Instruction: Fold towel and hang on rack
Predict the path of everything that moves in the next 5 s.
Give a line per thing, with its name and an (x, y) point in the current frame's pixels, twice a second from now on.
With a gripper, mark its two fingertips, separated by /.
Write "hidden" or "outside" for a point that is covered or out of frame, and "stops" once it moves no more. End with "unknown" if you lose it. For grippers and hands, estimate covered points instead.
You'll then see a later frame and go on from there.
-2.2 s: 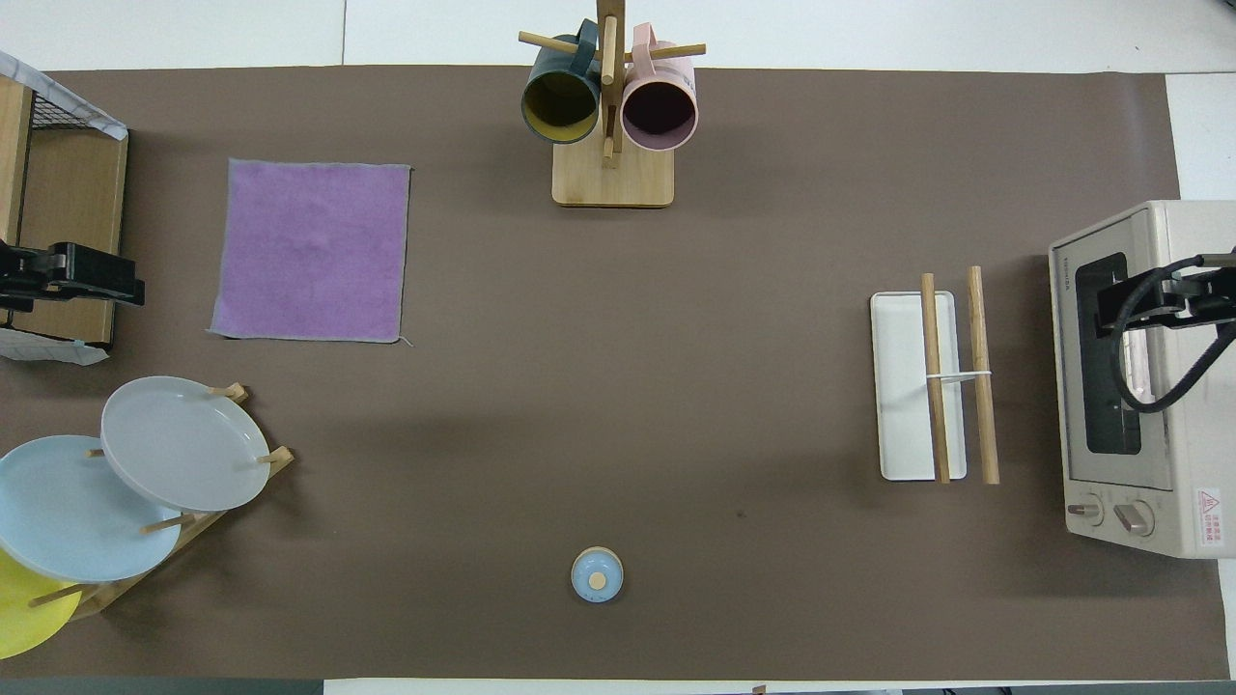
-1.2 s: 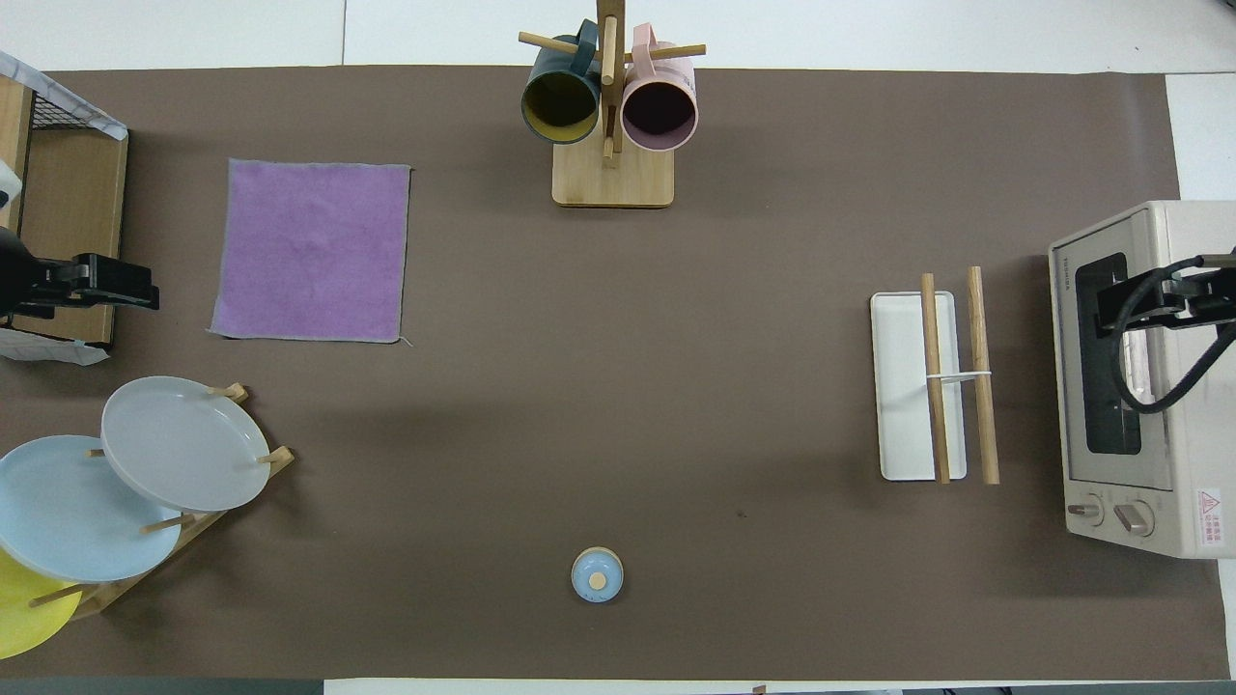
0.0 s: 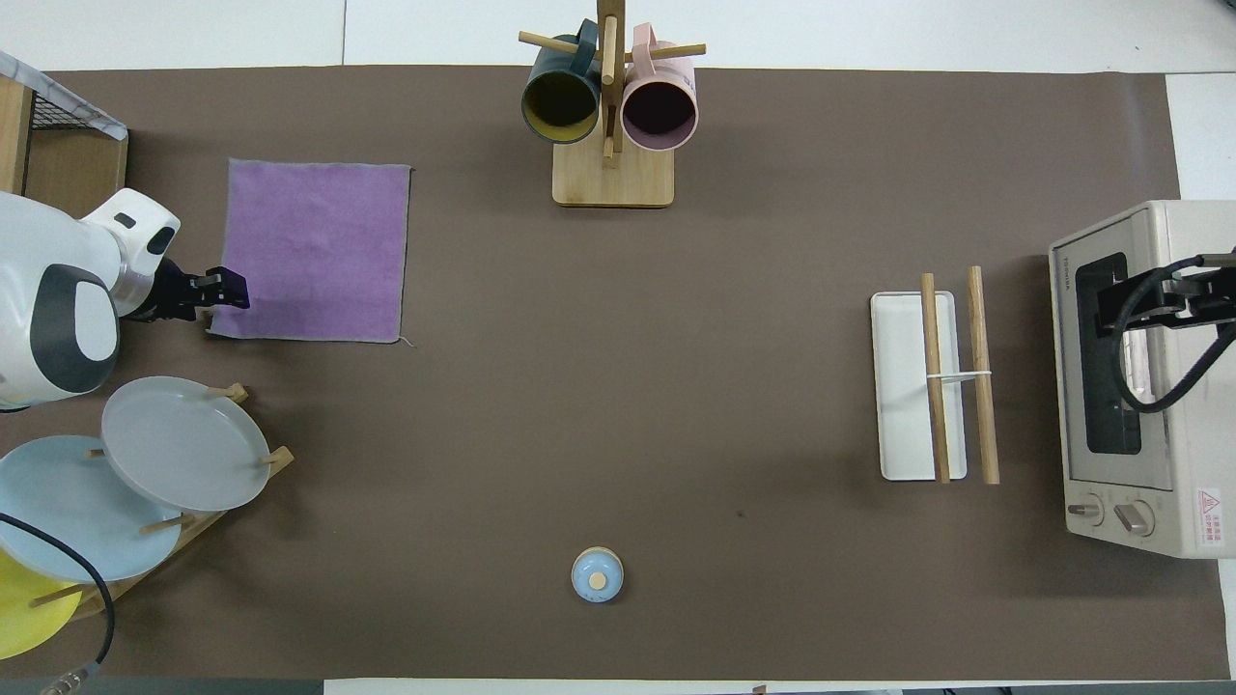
purple and grey towel: (313, 251) (313, 251) (313, 251) (313, 251) (326, 255) (376, 266) (395, 285) (398, 288) (398, 288) (396, 288) (385, 287)
robot's left gripper: (240, 299)/(189, 311) (237, 307)/(200, 318) (223, 312)/(220, 313) (218, 307)/(217, 307) (249, 295)/(248, 294) (415, 333)/(414, 332) (429, 355)/(403, 346) (407, 324)/(339, 311) (401, 320)/(340, 308) (386, 317)/(354, 311) (374, 318)/(372, 318)

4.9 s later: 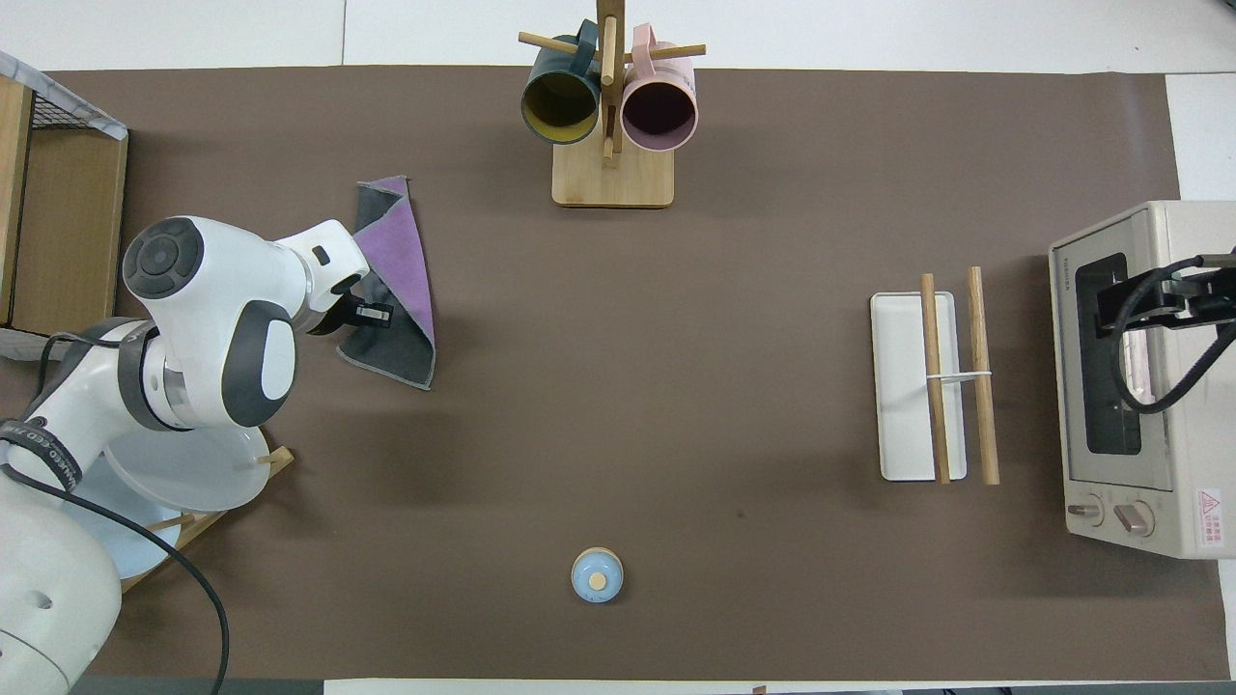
purple and grey towel: (390, 288) (367, 289) (347, 334) (366, 337) (393, 326) (434, 323) (488, 333) (549, 352) (612, 370) (654, 377) (663, 378)
robot's left gripper: (375, 315)/(373, 315) (361, 307)/(358, 307) (323, 322)/(320, 324) (347, 323)/(344, 326) (378, 305)/(378, 308) (424, 303)/(425, 306) (481, 308)/(482, 312) (545, 324)/(546, 328) (606, 348)/(607, 351) (647, 365)/(648, 368) (655, 368)/(657, 371)
robot's right gripper: (1221, 325)/(1106, 324) (1221, 325)/(1106, 324) (1221, 325)/(1106, 324) (1221, 325)/(1106, 324) (1221, 325)/(1106, 324) (1214, 343)/(1100, 342) (1076, 343)/(984, 309) (948, 344)/(908, 244) (842, 372)/(822, 264) (749, 380)/(736, 272) (703, 397)/(689, 293)

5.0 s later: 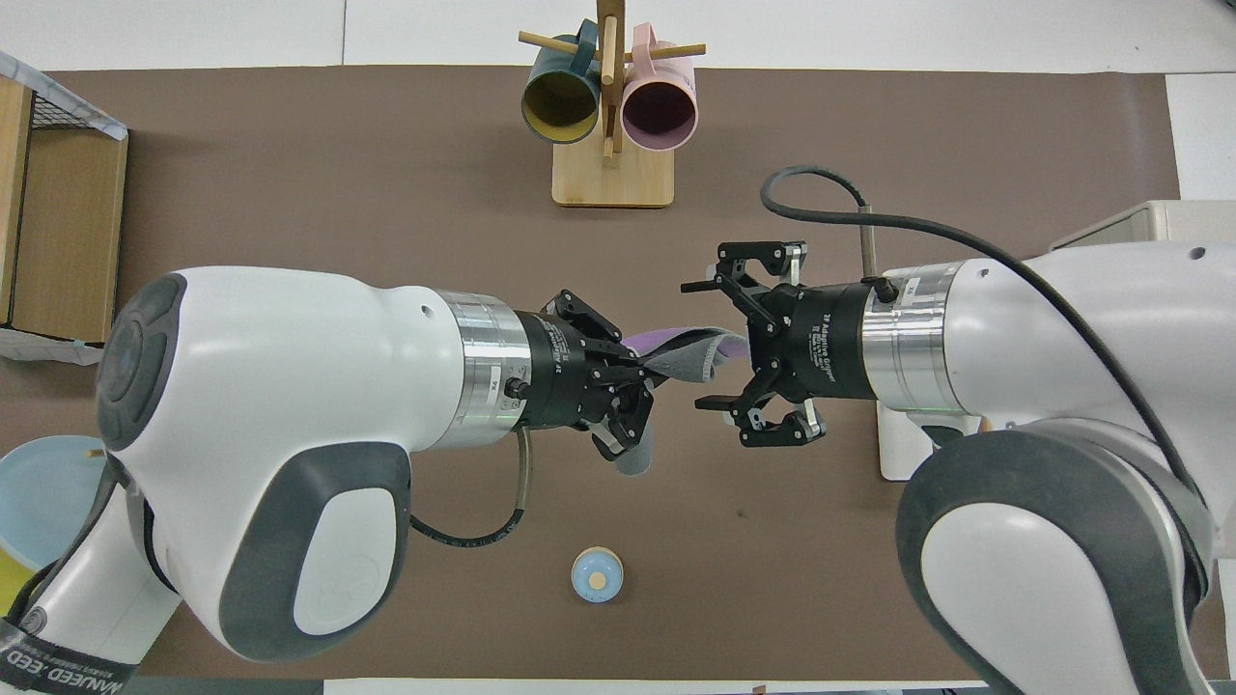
purple and grey towel: (662, 378) (665, 379) (673, 385) (701, 372) (788, 421) (877, 404) (938, 389) (972, 383) (970, 386) (940, 390) (940, 390)
robot's left gripper: (654, 367)/(655, 370) (656, 367)/(657, 371) (661, 378)/(666, 386) (630, 356)/(656, 435) (536, 323)/(548, 420) (433, 288)/(416, 382) (344, 274)/(293, 343) (296, 284)/(214, 317) (261, 299)/(165, 306) (248, 344)/(150, 341) (244, 324)/(145, 322)
robot's right gripper: (703, 395)/(690, 291) (694, 379)/(687, 328) (692, 353)/(691, 351) (692, 365)/(691, 363) (819, 410)/(817, 409) (948, 391)/(946, 390) (996, 367)/(994, 366) (1054, 366)/(1052, 366) (1062, 373)/(1031, 369) (1112, 388)/(1035, 379) (1226, 369)/(1123, 364)

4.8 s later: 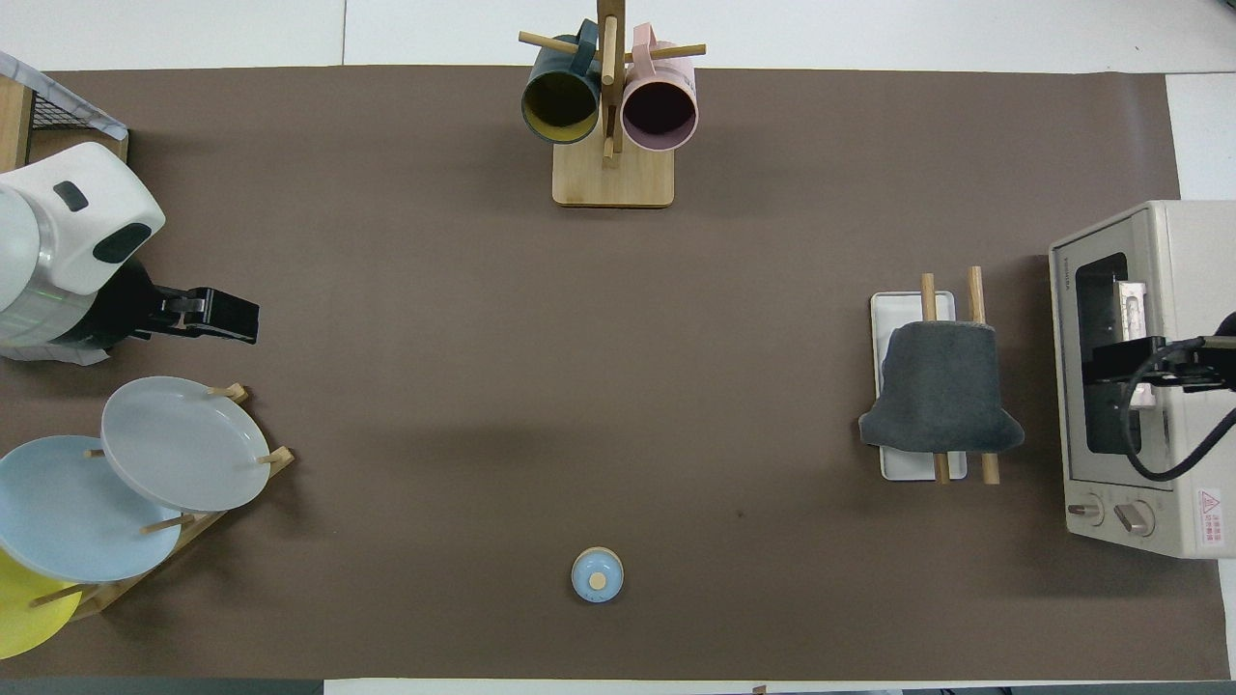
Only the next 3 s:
robot's left gripper: (247, 331)/(148, 328) (240, 319)/(142, 319) (216, 313)/(119, 317) (187, 309)/(90, 318) stops
robot's right gripper: (1176, 380)/(1083, 373) (1188, 352)/(1084, 355) (1168, 360)/(1064, 364) (1189, 345)/(1080, 346) stops

